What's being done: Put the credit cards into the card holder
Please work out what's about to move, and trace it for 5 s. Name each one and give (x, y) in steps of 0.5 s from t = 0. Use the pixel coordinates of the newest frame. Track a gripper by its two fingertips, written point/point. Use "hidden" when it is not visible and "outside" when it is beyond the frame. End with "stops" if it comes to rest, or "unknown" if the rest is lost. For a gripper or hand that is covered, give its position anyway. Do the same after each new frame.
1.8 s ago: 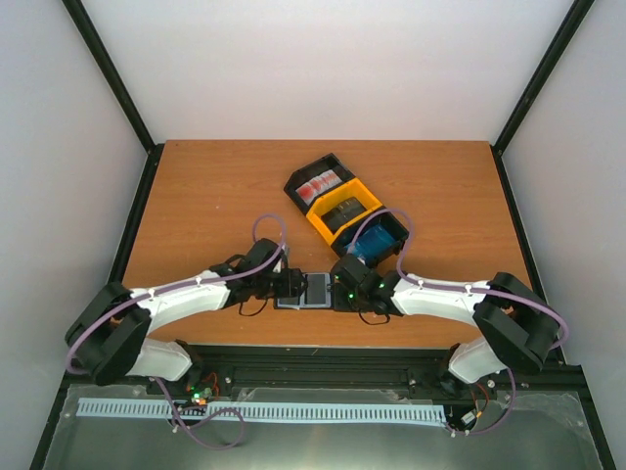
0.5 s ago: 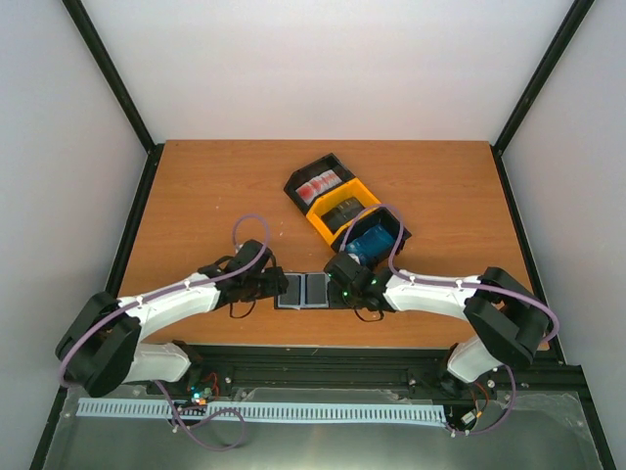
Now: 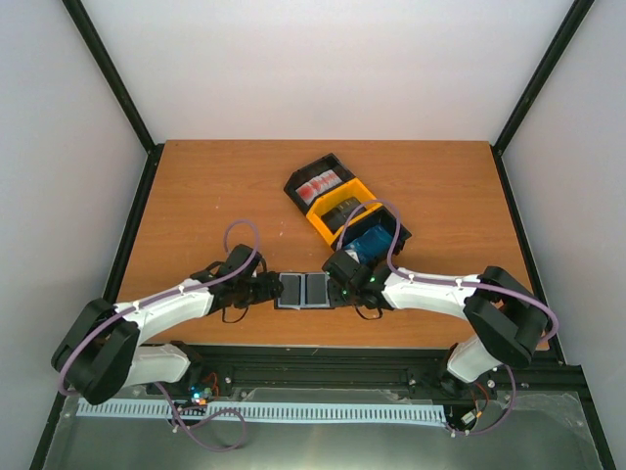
black card holder: (304, 291) (304, 290) (305, 288) (308, 285) (309, 284) (310, 283) (313, 281) (320, 279) (326, 278) (324, 279) (315, 282)
robot's left gripper: (258, 294)/(282, 287) (273, 293)/(295, 284) (282, 297)/(301, 288) (286, 288)/(303, 281) (291, 280)/(306, 278) (302, 288)/(314, 287) (303, 290)/(315, 288) (302, 288)/(314, 287) (295, 287)/(310, 284) (292, 287)/(309, 284) (290, 287)/(307, 284)
robot's right gripper: (330, 292)/(344, 290) (325, 296)/(338, 294) (317, 295)/(328, 295) (317, 294)/(328, 295) (316, 294)/(328, 295) (318, 294)/(330, 293) (326, 284)/(339, 283) (340, 281)/(353, 281) (341, 268)/(354, 269) (340, 270)/(350, 272) (327, 280)/(338, 280)

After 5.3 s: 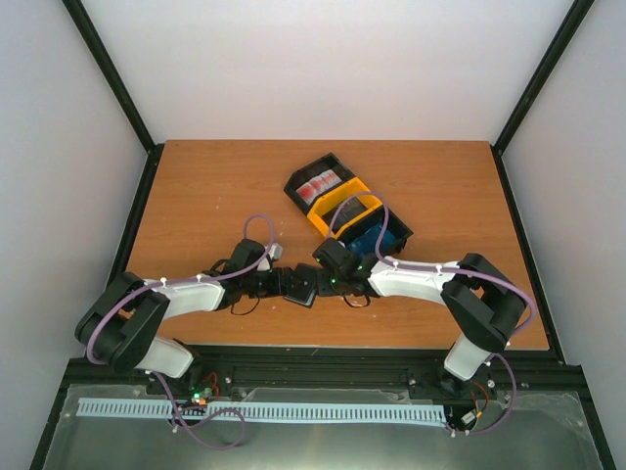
robot's right gripper: (318, 284)/(330, 282) (310, 293)/(323, 287) (320, 283)/(333, 278) (338, 273)/(351, 272) (325, 271)/(341, 270) (316, 271)/(332, 270) (331, 279)/(341, 279) (337, 273)/(344, 273) (322, 273)/(336, 272) (327, 272)/(333, 272) (331, 272)/(331, 272)

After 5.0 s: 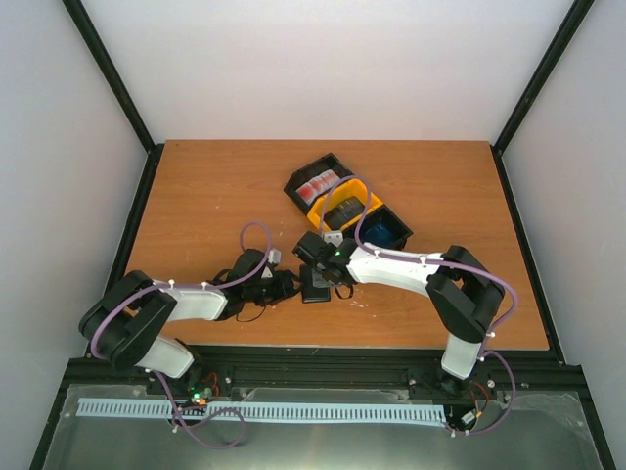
robot's right gripper: (331, 272)/(331, 272) (328, 275)/(329, 275) (318, 272)/(318, 272) (316, 277)/(317, 277) (315, 277)/(315, 277) (314, 275)/(314, 275) (314, 273)/(315, 273) (312, 274)/(313, 274) (309, 274)/(312, 274) (311, 269)/(316, 269) (314, 277)/(321, 277)

